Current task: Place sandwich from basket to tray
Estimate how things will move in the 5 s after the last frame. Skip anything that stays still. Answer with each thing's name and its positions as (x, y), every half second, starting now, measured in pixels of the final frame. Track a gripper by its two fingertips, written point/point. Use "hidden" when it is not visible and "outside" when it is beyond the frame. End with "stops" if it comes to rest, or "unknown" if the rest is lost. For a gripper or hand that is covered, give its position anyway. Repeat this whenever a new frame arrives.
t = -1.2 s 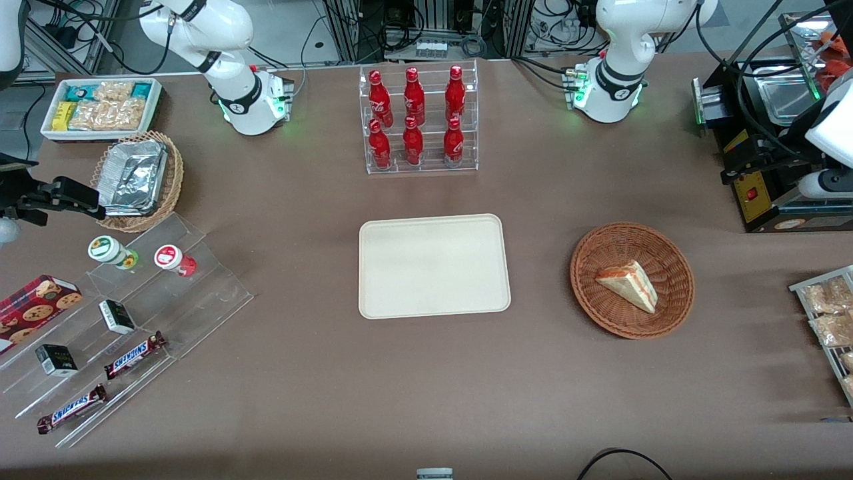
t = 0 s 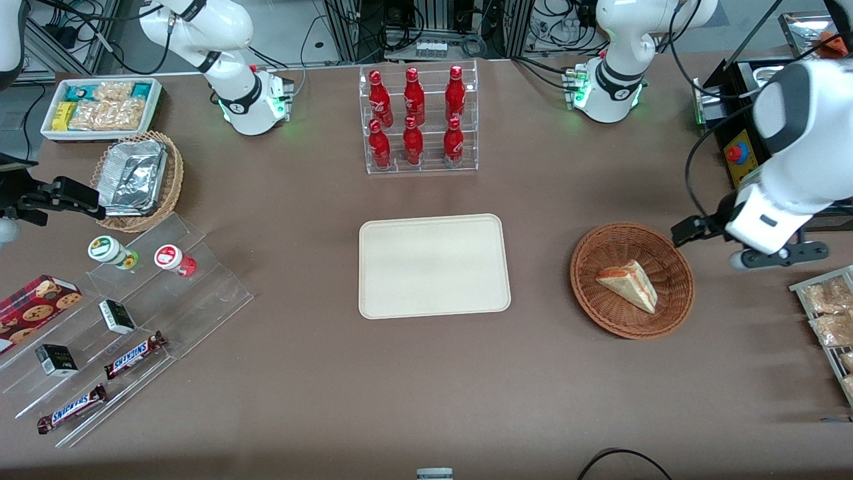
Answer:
triangular sandwich: (629, 284) (629, 284) (629, 284) (629, 284) (629, 284) (633, 282) (611, 284) (544, 286) (460, 287) (444, 282) (429, 277)
gripper: (677, 243)/(722, 237) (647, 269)/(683, 254) (630, 282)/(658, 261) (620, 287)/(645, 265) (617, 287)/(639, 268) (623, 278)/(633, 270) (618, 271)/(624, 268) (533, 275)/(541, 273) (456, 266)/(464, 267) (430, 262)/(437, 264) (424, 261)/(432, 262)

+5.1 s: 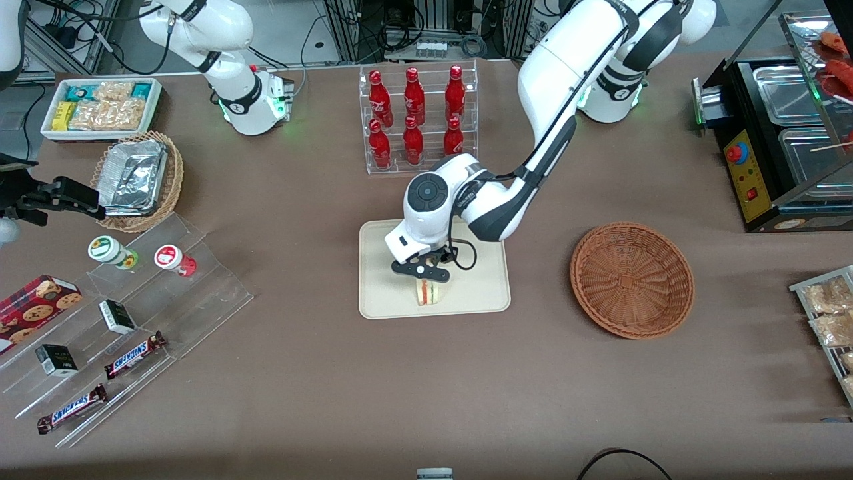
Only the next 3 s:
gripper: (423, 260)/(434, 262) (413, 252)/(449, 257) (449, 238)/(493, 237) (537, 215)/(588, 211) (607, 198)/(663, 199) (649, 182)/(707, 188) (683, 177)/(740, 184)

